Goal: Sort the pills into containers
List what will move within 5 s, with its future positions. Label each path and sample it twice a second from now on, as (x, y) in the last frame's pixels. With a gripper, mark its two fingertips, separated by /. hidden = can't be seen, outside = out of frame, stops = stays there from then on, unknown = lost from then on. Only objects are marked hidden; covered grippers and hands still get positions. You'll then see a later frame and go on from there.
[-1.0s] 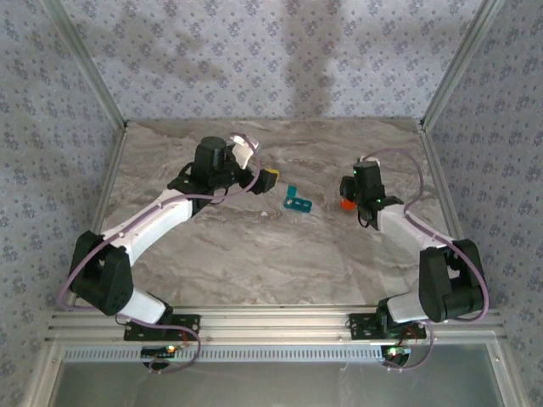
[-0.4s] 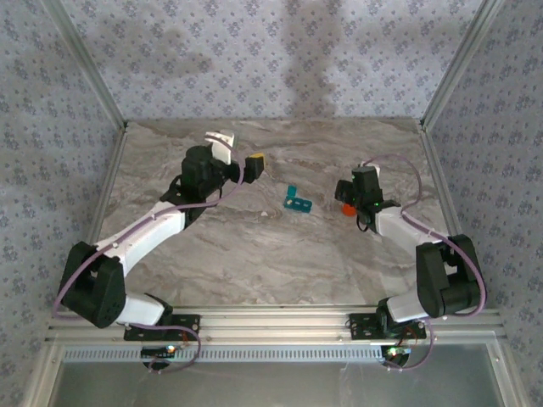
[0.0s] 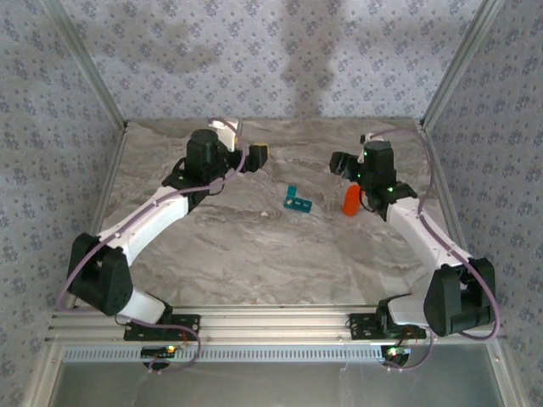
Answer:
robot's left gripper: (237, 140)/(264, 146) (257, 143)/(260, 144) (275, 153)/(275, 153) (284, 163)/(284, 163) (291, 169)/(291, 169) (293, 174)/(293, 174) (293, 181)/(293, 181) (292, 189)/(292, 189) (289, 192)/(289, 192) (290, 200)/(290, 200) (289, 202)/(289, 202)
robot's right gripper: (336, 158)/(360, 163) (298, 184)/(320, 185) (299, 198)/(321, 199) (305, 196)/(326, 199) stops

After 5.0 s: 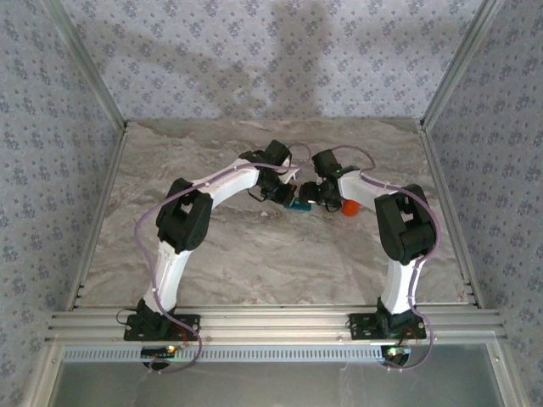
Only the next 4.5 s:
robot's left gripper: (289, 202)/(289, 202) (289, 205)/(289, 205) (289, 204)/(289, 204) (289, 203)/(289, 203) (290, 203)/(290, 203) (289, 196)/(290, 197) (264, 149)/(283, 157) (195, 145)/(229, 153) (147, 171)/(182, 173) (153, 203)/(183, 203)
robot's right gripper: (305, 199)/(325, 202) (305, 199)/(325, 202) (304, 199)/(324, 202) (304, 199)/(323, 202) (304, 198)/(323, 201) (304, 197)/(323, 200) (306, 174)/(328, 178) (333, 139)/(364, 146) (390, 166)/(419, 183) (393, 189)/(422, 202)

